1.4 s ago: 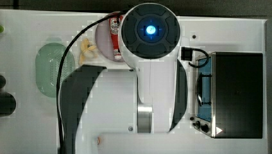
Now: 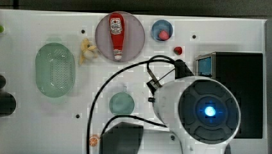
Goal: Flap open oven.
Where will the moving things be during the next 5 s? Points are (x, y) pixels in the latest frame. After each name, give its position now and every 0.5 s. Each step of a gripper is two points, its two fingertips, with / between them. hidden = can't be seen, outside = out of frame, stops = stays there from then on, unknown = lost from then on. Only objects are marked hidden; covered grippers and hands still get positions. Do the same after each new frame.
blue oven door with black handle: (204, 88) (204, 88) (204, 88) (204, 88) (204, 88) (204, 88) (203, 88) (193, 88) (183, 88) (180, 88) (180, 88)
gripper: (164, 104)/(159, 96) (186, 101)/(178, 95) (218, 99)/(211, 96) (218, 96)/(211, 95) (212, 95)/(205, 93) (212, 93)/(205, 93) (204, 91)/(197, 91) (190, 88)/(183, 89) (171, 89)/(165, 89) (163, 89)/(158, 90) (157, 83)/(151, 81)

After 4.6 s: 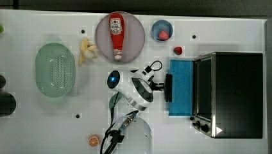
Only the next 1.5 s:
gripper: (163, 88)/(158, 89) (156, 81)/(150, 79) (147, 79)/(141, 72) (157, 84)/(150, 77)

